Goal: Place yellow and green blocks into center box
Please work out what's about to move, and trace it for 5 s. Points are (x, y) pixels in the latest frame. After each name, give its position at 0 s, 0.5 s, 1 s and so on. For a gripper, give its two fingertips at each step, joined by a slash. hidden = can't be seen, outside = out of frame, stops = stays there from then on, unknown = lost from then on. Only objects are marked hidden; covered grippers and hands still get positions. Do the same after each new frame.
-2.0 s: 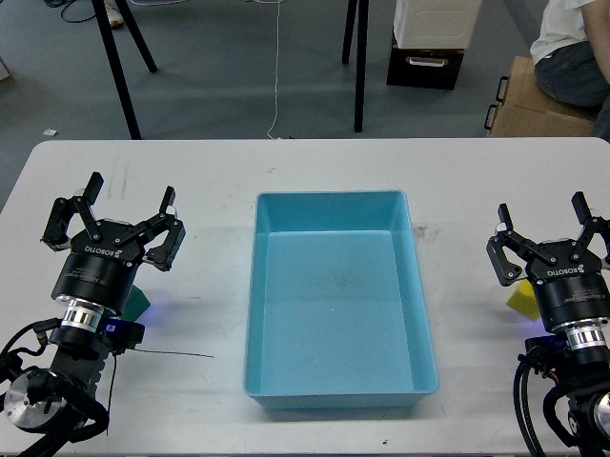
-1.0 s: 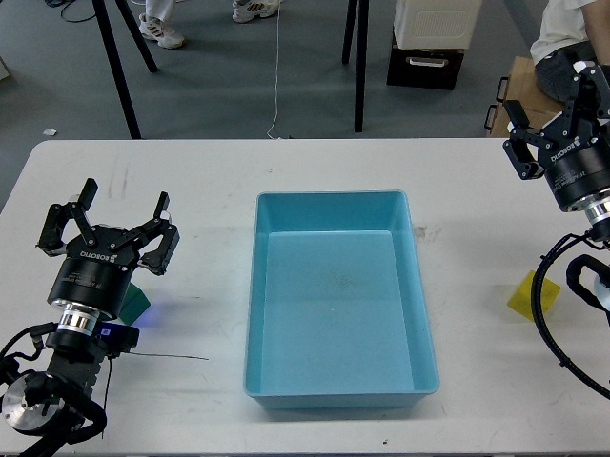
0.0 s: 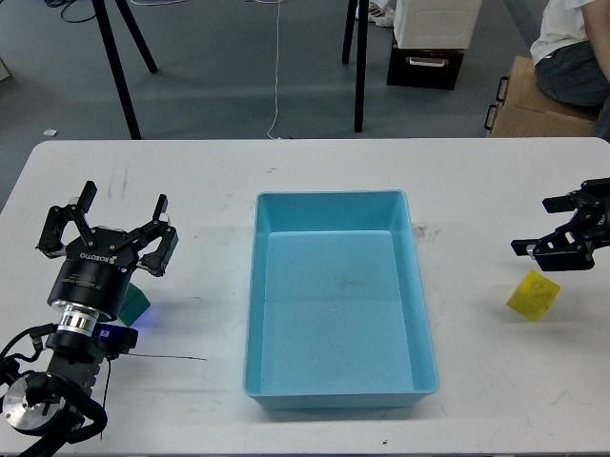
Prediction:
yellow block: (534, 295) (534, 295) (541, 299) (546, 302) (539, 309) (525, 234) (430, 173) (339, 263) (335, 283) (335, 287) (335, 291)
robot's left gripper: (100, 182)/(166, 196) (99, 183)/(165, 197) (100, 184)/(166, 198) (101, 185)/(166, 199) (100, 186)/(166, 200) (100, 187)/(165, 201) (98, 182)/(164, 197) (96, 180)/(162, 194) (94, 177)/(160, 191) (51, 137)/(119, 174) (52, 142)/(58, 181)
robot's right gripper: (521, 258)/(549, 220) (561, 307)/(585, 264) (536, 313)/(561, 275) (535, 329)/(559, 292) (515, 326)/(526, 307) (519, 263)/(521, 260) (393, 188)/(394, 185) (325, 272)/(325, 267) (327, 312)/(326, 265) (316, 296)/(327, 247) (198, 67)/(240, 55)

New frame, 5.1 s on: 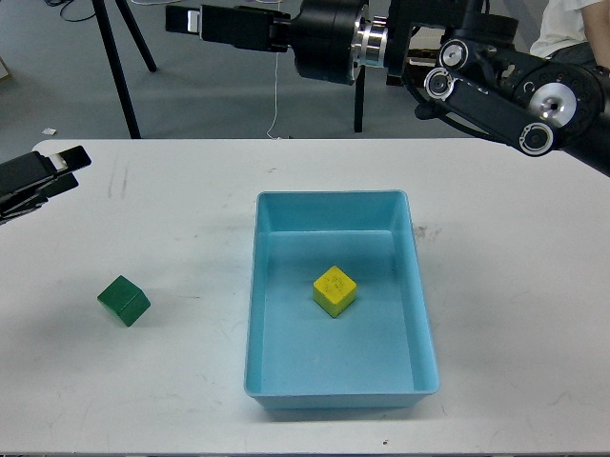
green block: (124, 301) (124, 301) (124, 301) (124, 301) (124, 301) (124, 294) (125, 281) (154, 207) (335, 212) (355, 259) (347, 265)
robot's left gripper: (74, 147)/(63, 171) (108, 216)/(68, 185) (127, 271)/(93, 232) (139, 292)/(110, 252) (136, 300)/(106, 263) (138, 294)/(118, 271) (130, 287)/(125, 281) (170, 174)/(164, 166) (363, 212)/(360, 200) (368, 255)/(365, 243) (359, 268)/(353, 242)
robot's right gripper: (168, 15)/(212, 25) outside outside outside outside outside outside outside outside outside outside

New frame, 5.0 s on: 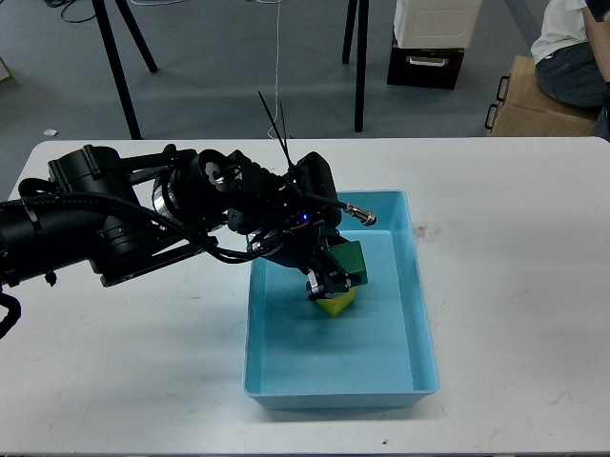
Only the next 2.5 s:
robot's left gripper: (359, 268)/(353, 242) (351, 276)/(339, 232) (390, 222)/(361, 178) (246, 44)/(225, 63) (82, 57)/(138, 102) (57, 181)/(125, 196)
robot's right gripper: outside outside outside outside (584, 31)/(503, 59) (569, 162)/(500, 168)

